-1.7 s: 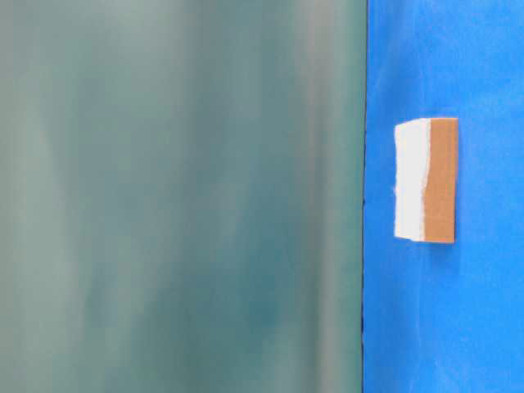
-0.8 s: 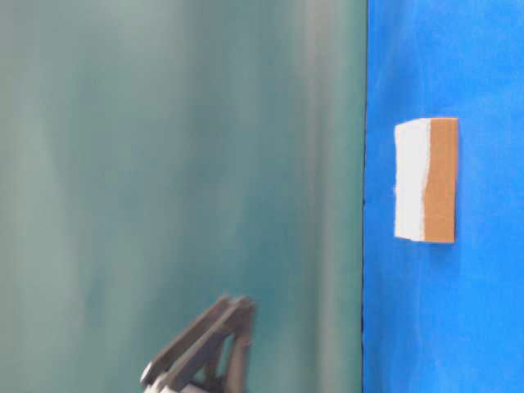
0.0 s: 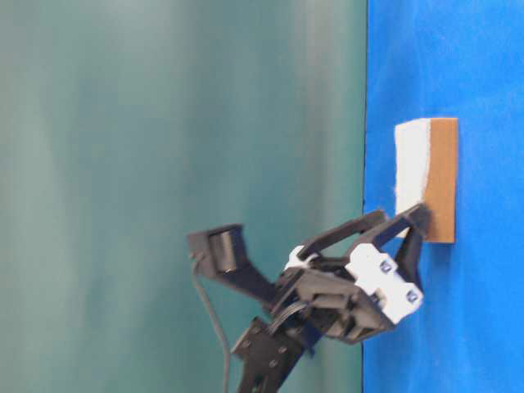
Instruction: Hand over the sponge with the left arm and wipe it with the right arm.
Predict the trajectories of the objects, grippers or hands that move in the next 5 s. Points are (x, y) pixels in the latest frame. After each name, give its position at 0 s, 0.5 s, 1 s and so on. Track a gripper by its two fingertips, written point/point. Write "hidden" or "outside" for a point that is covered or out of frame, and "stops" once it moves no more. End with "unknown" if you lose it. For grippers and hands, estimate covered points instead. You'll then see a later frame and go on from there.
orange and white sponge: (426, 180) (424, 180) (390, 185) (309, 200) (269, 206) (274, 206) (278, 207) (283, 209) (287, 210) (289, 212) (291, 192)
left gripper: (427, 209)/(383, 214) (428, 204)/(404, 208) (395, 210)/(383, 212) (312, 232)/(300, 231) (272, 244)/(260, 242) (277, 245)/(265, 243) (281, 245)/(268, 243) (284, 245)/(270, 244) (287, 246)/(272, 244) (286, 249)/(260, 235) (213, 357)/(201, 322)
right gripper: outside outside outside outside outside (187, 102)/(179, 108) (209, 122)/(200, 126) (246, 157)/(235, 157) (282, 191)/(270, 188) (283, 191)/(271, 188) (284, 170)/(272, 168)

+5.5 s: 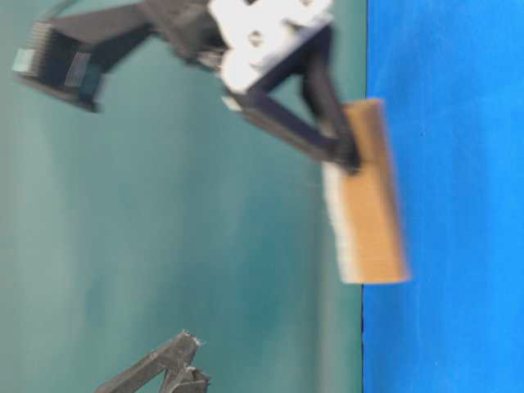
orange and white sponge: (364, 192) (417, 179) (467, 167) (430, 162) (501, 178) (522, 175) (456, 161) (467, 163) (522, 177) (502, 173) (474, 167)
right gripper: (355, 170)/(341, 166) (409, 159)/(397, 158) (462, 147)/(451, 151) (426, 151)/(417, 151) (522, 151)/(505, 152) (522, 149)/(522, 150) (447, 145)/(437, 147) (464, 143)/(458, 144) (522, 143)/(522, 146) (498, 146)/(493, 149) (463, 150)/(453, 153)

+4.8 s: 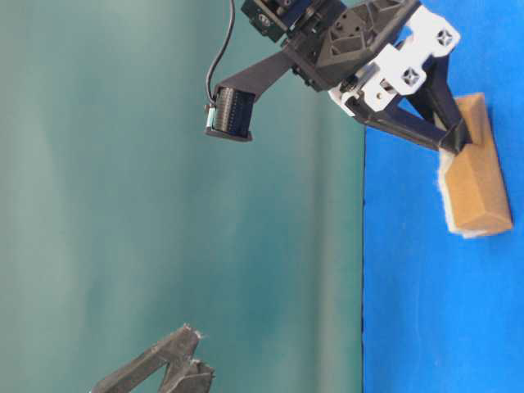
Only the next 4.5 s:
orange and white sponge: (473, 166) (475, 168) (480, 169) (486, 169) (492, 167) (498, 165) stops
right gripper: (463, 149)/(452, 152) (464, 151)/(454, 154) (485, 151)/(458, 154) (505, 151)/(462, 153) (410, 142)/(378, 145) (312, 132)/(291, 137) (253, 61)/(241, 66) outside outside outside

